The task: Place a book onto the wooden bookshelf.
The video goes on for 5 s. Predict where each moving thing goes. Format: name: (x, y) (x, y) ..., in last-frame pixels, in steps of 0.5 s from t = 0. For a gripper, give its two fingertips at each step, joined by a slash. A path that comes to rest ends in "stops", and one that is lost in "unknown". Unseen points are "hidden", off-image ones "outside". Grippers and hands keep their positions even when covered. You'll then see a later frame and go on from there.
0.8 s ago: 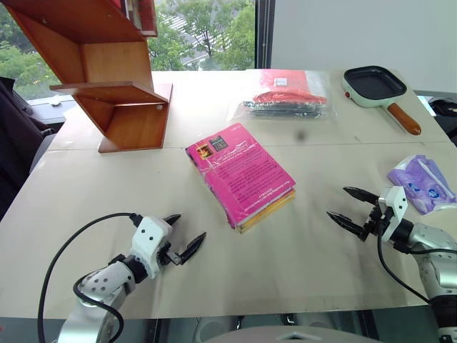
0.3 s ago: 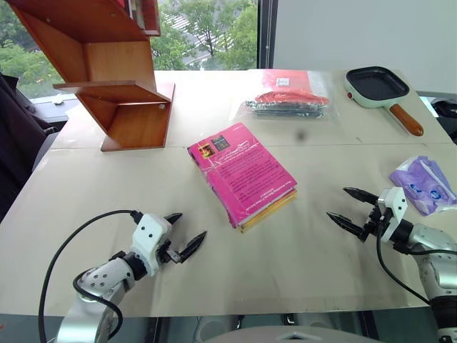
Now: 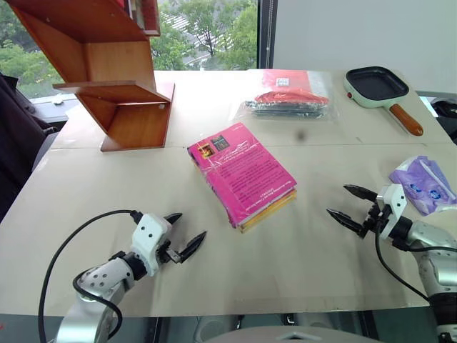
pink book: (239, 172) (239, 172) (229, 177) (223, 179) (223, 179) (226, 178) (228, 178) (226, 174) (231, 127) (171, 65) (111, 54)
left gripper: (182, 214)/(207, 231) (158, 199)/(181, 221) (144, 196)/(166, 223) (138, 196)/(159, 222) (164, 205)/(172, 218) (197, 191)/(193, 205) (202, 175)/(199, 192) (201, 173)/(198, 187) (204, 136)/(209, 147) (169, 56)/(171, 73) (129, 36)/(125, 57)
right gripper: (343, 186)/(326, 209) (319, 157)/(309, 169) (279, 155)/(274, 162) (263, 154)/(261, 158) (298, 156)/(292, 175) (324, 163)/(315, 200) (326, 164)/(317, 203) (323, 159)/(314, 197) (327, 132)/(318, 168) (330, 96)/(326, 129) (325, 86)/(323, 118)

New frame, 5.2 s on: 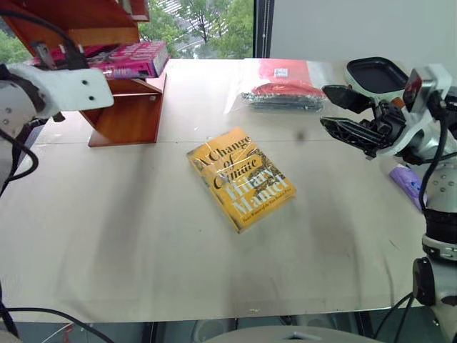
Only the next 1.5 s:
pink book: (99, 61) (94, 62) (95, 64) (87, 67)
left gripper: (118, 46)/(114, 67) (100, 45)/(113, 70) (86, 45)/(119, 74) (107, 93)/(148, 120)
right gripper: (322, 88)/(320, 119) (324, 98)/(320, 128) (328, 111)/(321, 139) (333, 126)/(321, 153)

